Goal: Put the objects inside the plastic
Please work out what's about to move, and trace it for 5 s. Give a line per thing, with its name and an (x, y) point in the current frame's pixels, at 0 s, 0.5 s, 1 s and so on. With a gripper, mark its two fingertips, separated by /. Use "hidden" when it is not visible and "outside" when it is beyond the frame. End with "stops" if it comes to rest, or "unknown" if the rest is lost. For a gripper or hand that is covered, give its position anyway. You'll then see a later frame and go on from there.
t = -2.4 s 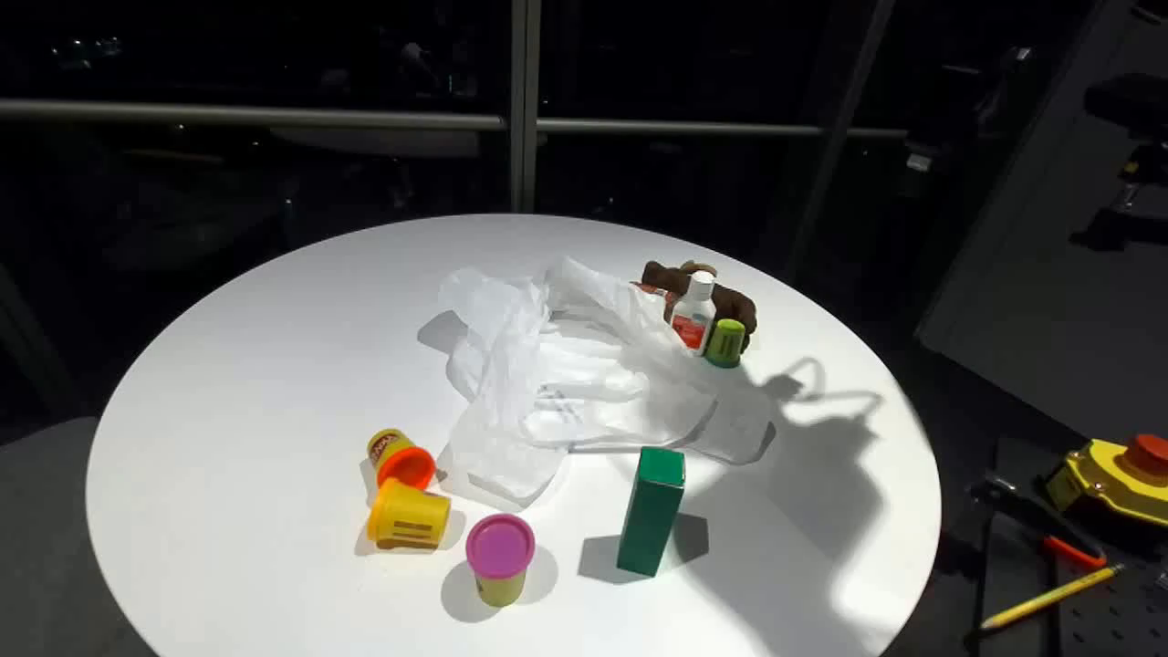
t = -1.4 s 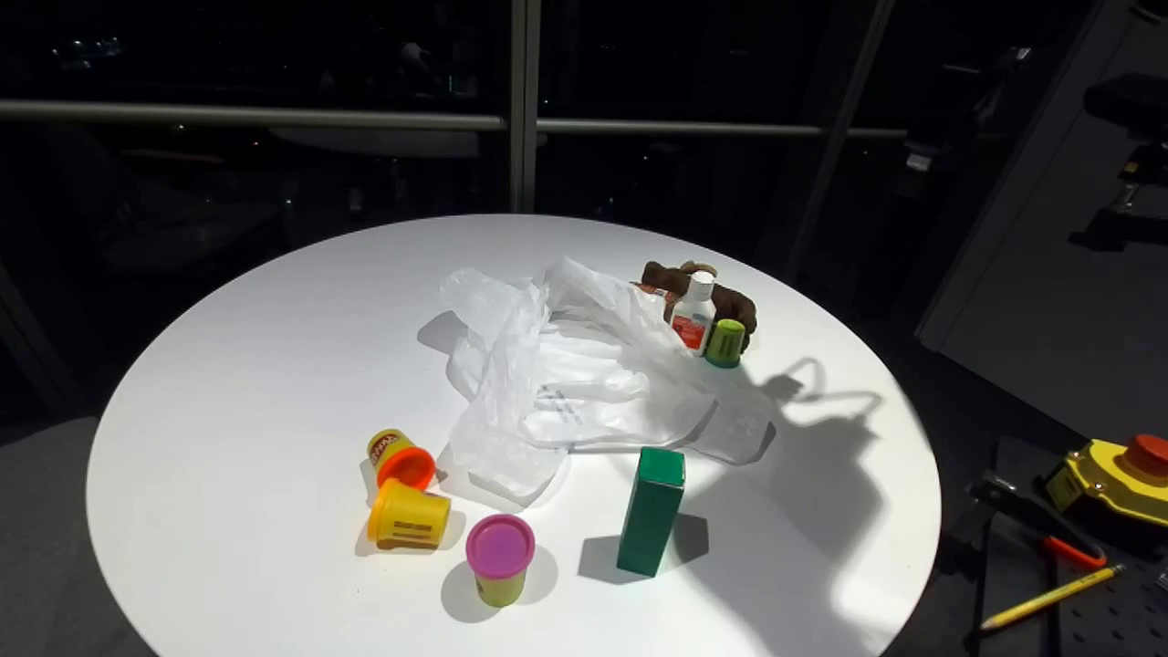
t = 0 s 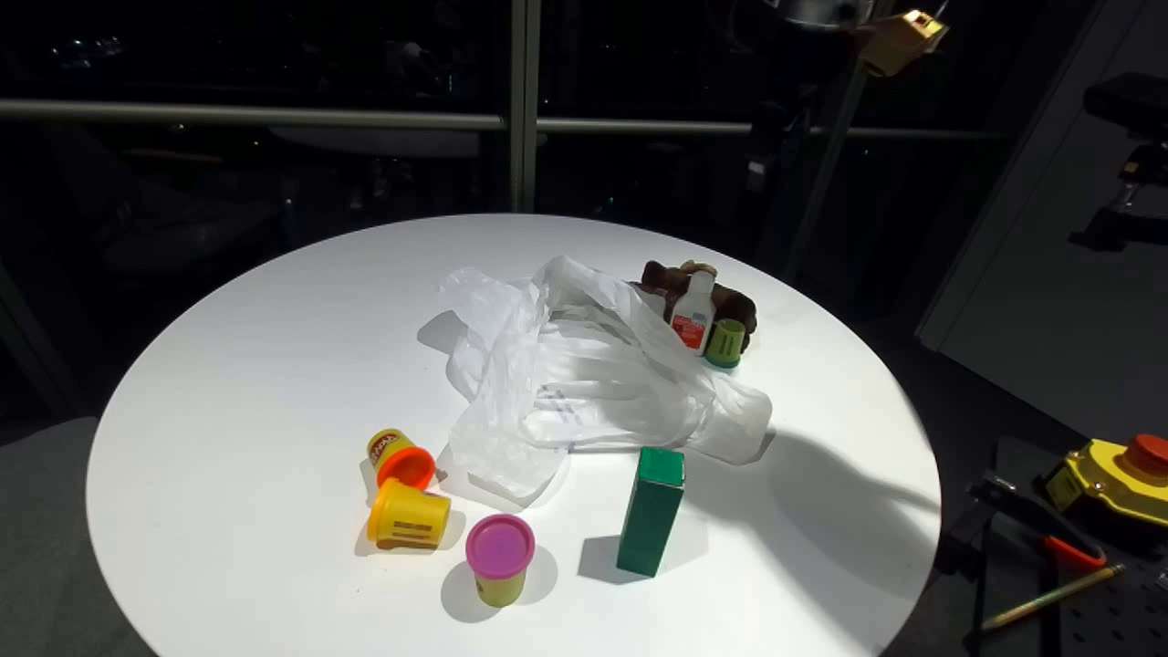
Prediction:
brown spice bottle with red cap: (646, 299) (646, 299) (646, 299) (646, 299) (646, 299) (647, 291) (640, 258) (615, 211) (607, 222) (605, 294) (606, 325)
gripper: (787, 165)/(759, 189) (704, 177)/(674, 201) (659, 216)/(629, 238) (652, 269)/(624, 292) (646, 293)/(620, 314) (640, 291)/(625, 303) (657, 248)/(641, 259) (620, 170)/(601, 179) (588, 208)/(567, 218) (598, 292)/(578, 304) (588, 307)/(568, 320)

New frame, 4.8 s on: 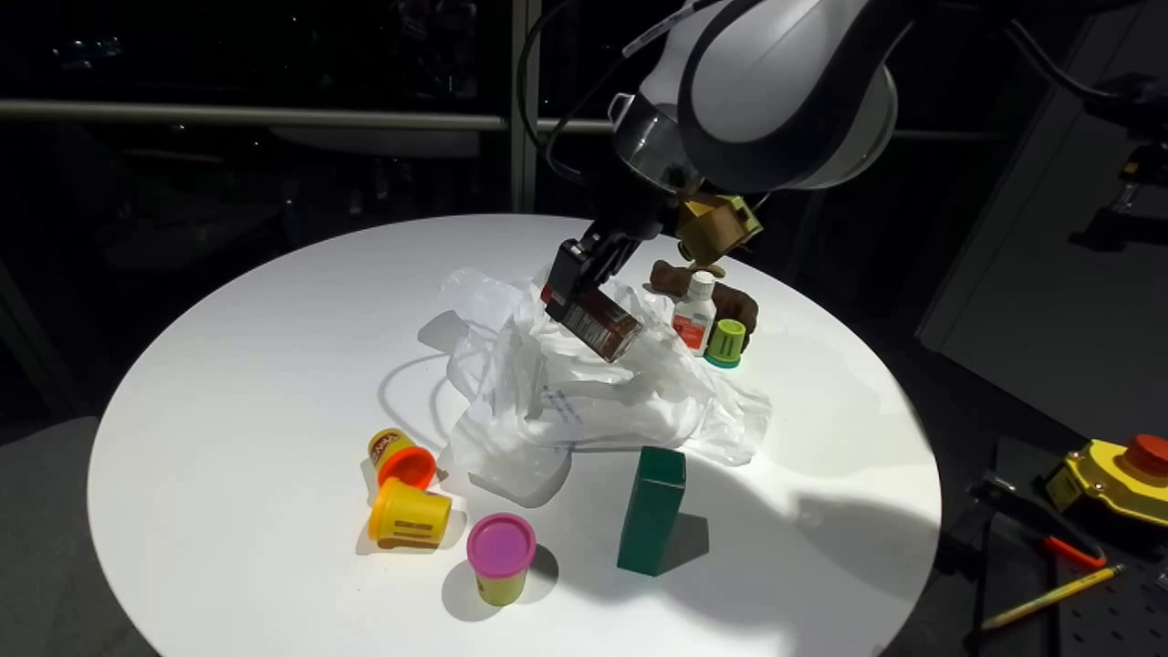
brown spice bottle with red cap: (591, 318) (614, 331) stops
white bottle with red label: (694, 314) (694, 314) (694, 314) (694, 314) (694, 314) (694, 314) (694, 314) (694, 314) (694, 314) (694, 313) (700, 282)
gripper: (576, 304)/(555, 316) (607, 321)/(588, 335) (606, 305)/(583, 328) (627, 297)/(599, 329) (697, 182)/(662, 200) (741, 189)/(707, 206) (740, 243)/(711, 265) (722, 266)/(696, 292) (715, 281)/(695, 303) (707, 290)/(698, 300) (717, 258)/(705, 268)

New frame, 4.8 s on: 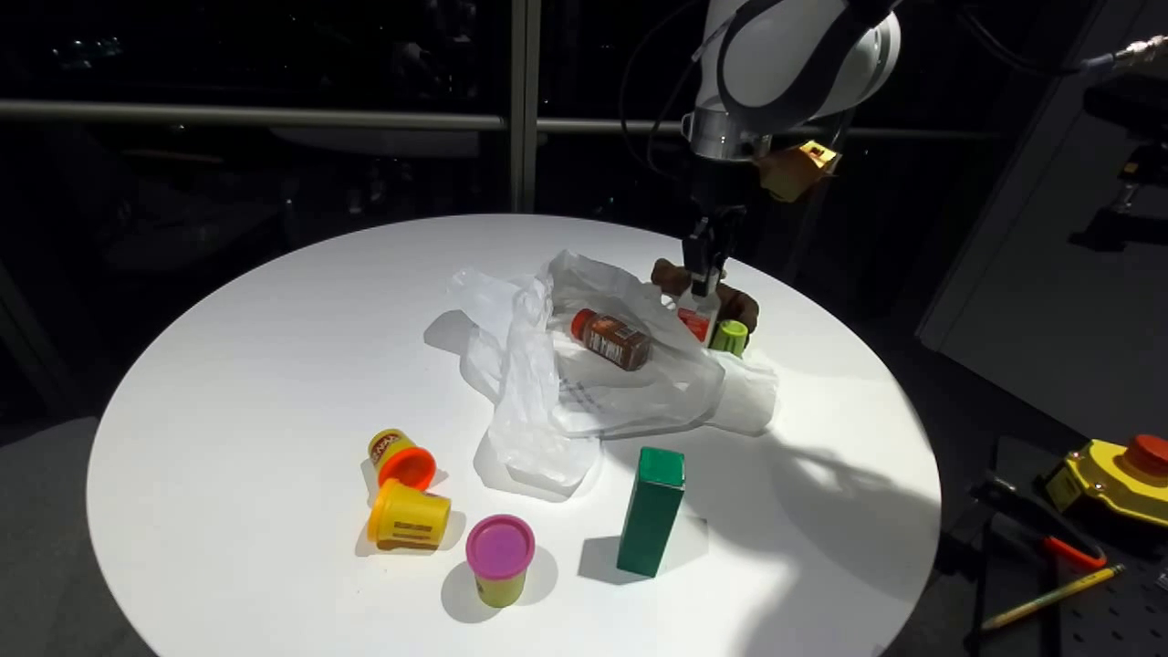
white bottle with red label: (697, 308) (701, 245) (667, 258) (625, 300) (592, 318) (584, 325) stops
gripper: (712, 284)/(702, 294) (720, 214)/(706, 223) (687, 222)/(674, 232) (640, 274)/(627, 286) (602, 289)/(588, 301) (593, 295)/(576, 310) (626, 229)/(591, 257) (717, 218)/(683, 243) (733, 246)/(700, 268) (725, 270)/(691, 289) (715, 292)/(688, 308)

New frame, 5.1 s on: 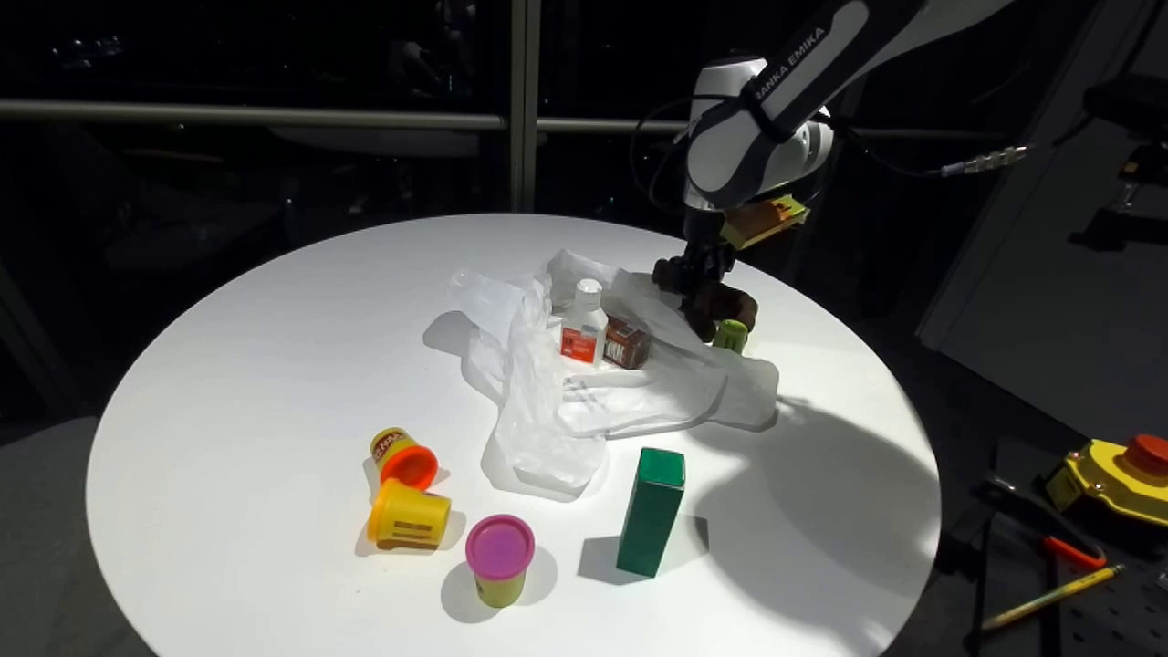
brown plush moose: (706, 299) (721, 269) (709, 209) (683, 194) (671, 251) (661, 294) (642, 307) (624, 319) (612, 324) stops
gripper: (712, 296)/(690, 309) (712, 273)/(704, 277) (709, 183)/(703, 186) (664, 184)/(658, 187) (655, 248)/(651, 251) (665, 321)/(664, 324) (649, 346)/(648, 349) (622, 335)/(620, 338) (595, 320)/(593, 323) (591, 322)/(590, 326) (600, 333)/(599, 338)

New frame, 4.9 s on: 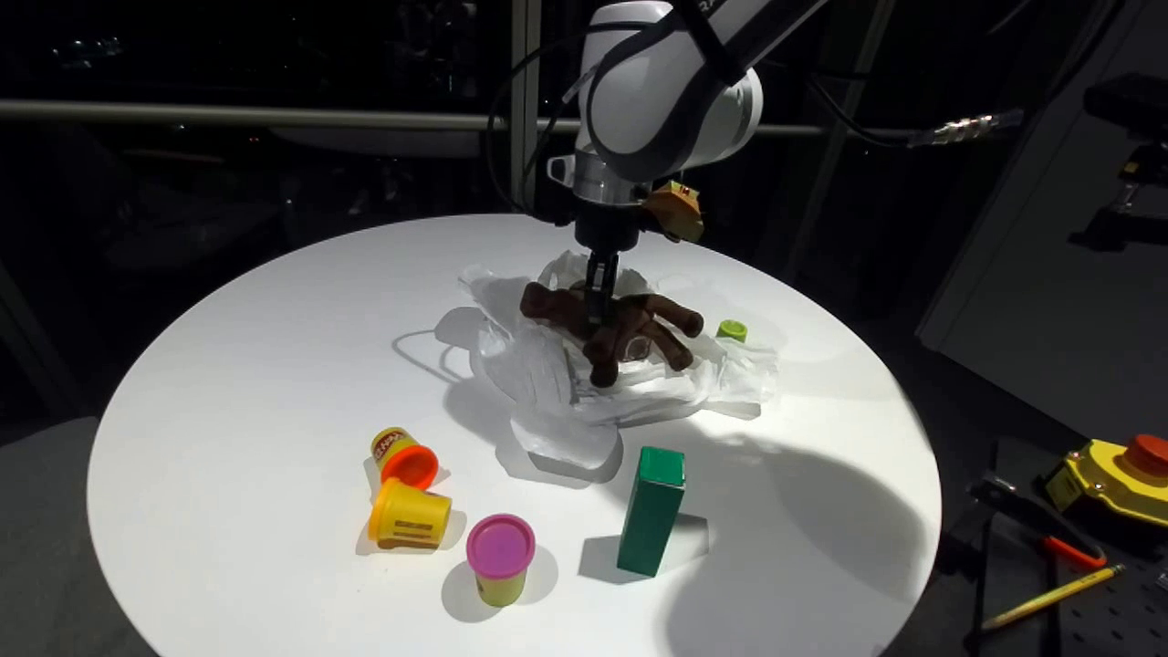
gripper: (597, 330)/(596, 335) (605, 331)/(604, 342) (624, 256)/(607, 277) (704, 213)/(674, 227) (771, 254)/(729, 266) (784, 281)/(732, 288) (764, 304)/(708, 299) (752, 322)/(695, 315) (753, 329)/(695, 321) (756, 333)/(698, 324) (745, 340)/(710, 334)

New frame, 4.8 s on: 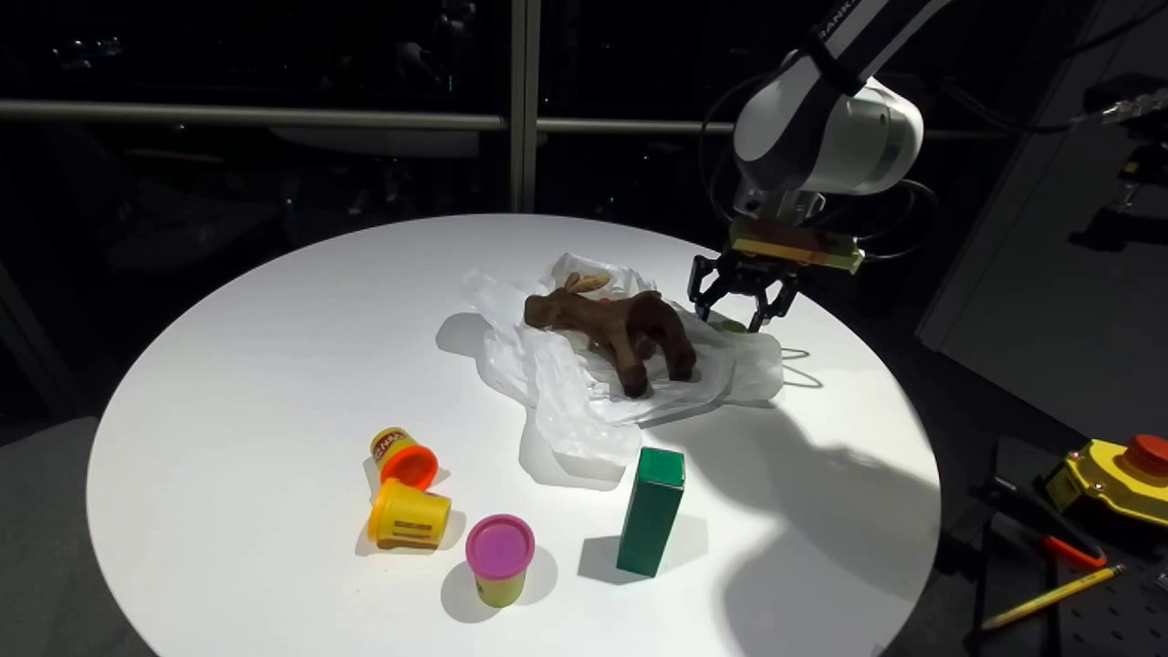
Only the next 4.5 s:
gripper: (752, 337)/(704, 330) (735, 339)/(720, 336) (737, 314)/(733, 313) (740, 281)/(737, 281) (755, 253)/(751, 253) (778, 250)/(774, 251) (785, 290)/(783, 293) (788, 296)/(786, 313) (848, 254)/(841, 290) (885, 281)/(884, 322)

